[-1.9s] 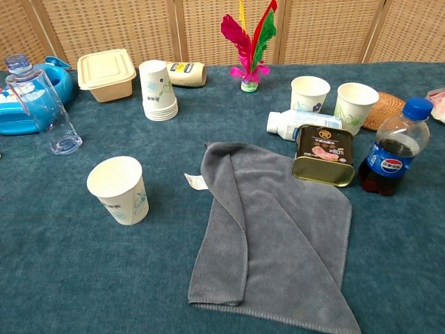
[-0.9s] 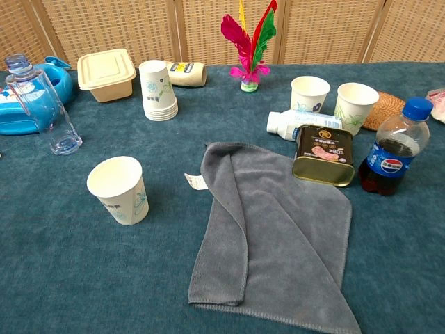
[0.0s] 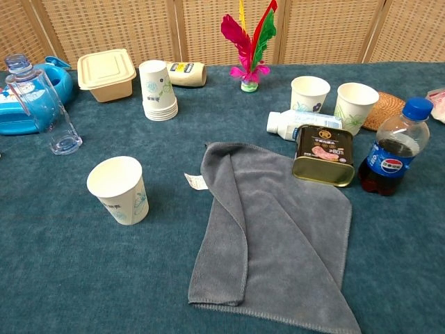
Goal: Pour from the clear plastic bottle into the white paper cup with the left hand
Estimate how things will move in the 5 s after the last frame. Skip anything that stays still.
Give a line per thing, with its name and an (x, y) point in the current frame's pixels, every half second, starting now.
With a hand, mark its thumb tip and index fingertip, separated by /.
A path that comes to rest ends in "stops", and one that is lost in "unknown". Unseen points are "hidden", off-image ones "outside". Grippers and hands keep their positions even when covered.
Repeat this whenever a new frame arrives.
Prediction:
clear plastic bottle: (43, 107) (43, 107) (43, 107) (43, 107) (44, 107) (37, 98) (31, 83) (46, 83) (57, 92) (57, 98) (62, 101)
left robot hand: outside outside (17, 109)/(20, 93) (38, 104)/(42, 86) (52, 104)/(57, 87) (48, 100)/(54, 80) (43, 91)/(53, 65) (56, 96)/(73, 72) (63, 109)/(86, 86) (61, 118)/(87, 94) (62, 124)/(91, 100)

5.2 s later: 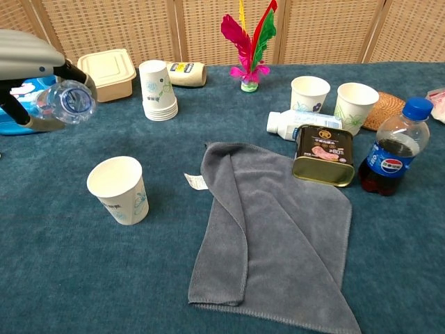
clear plastic bottle: (65, 102) (62, 106) (70, 109) (82, 112) (87, 114) (90, 115) (94, 113) (96, 112) (96, 110) (98, 111) (95, 114)
left robot hand: (63, 125)/(94, 103) (58, 129)/(92, 108) (65, 127)/(100, 112) (76, 131)/(113, 117) (78, 130)/(117, 121) (79, 126)/(118, 122) (82, 121)/(121, 120) (83, 118)/(122, 119) (83, 114)/(123, 117) (84, 116)/(124, 118) (84, 125)/(123, 120)

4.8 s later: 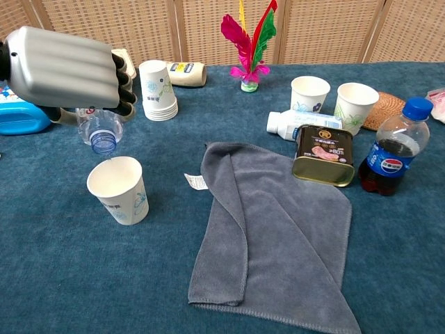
clear plastic bottle: (98, 113) (91, 117) (72, 110) (49, 105) (24, 117) (4, 134) (0, 150) (0, 164) stops
left robot hand: (85, 120)/(124, 120) (83, 133)/(122, 120) (73, 131)/(103, 109) (55, 123)/(76, 99) (27, 120)/(45, 97) (5, 127)/(16, 107) (0, 146)/(10, 130) (3, 161)/(22, 148) (3, 156)/(23, 141) (4, 153)/(28, 141) (2, 157)/(24, 143)

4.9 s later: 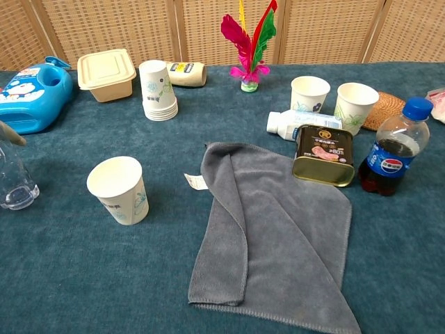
left robot hand: (2, 157)/(25, 143) (0, 157)/(20, 143) (0, 157)/(15, 138) (0, 157)/(13, 131) (0, 157)/(12, 125) (0, 156)/(12, 121) (0, 154)/(13, 118) (0, 150)/(12, 112) outside outside outside

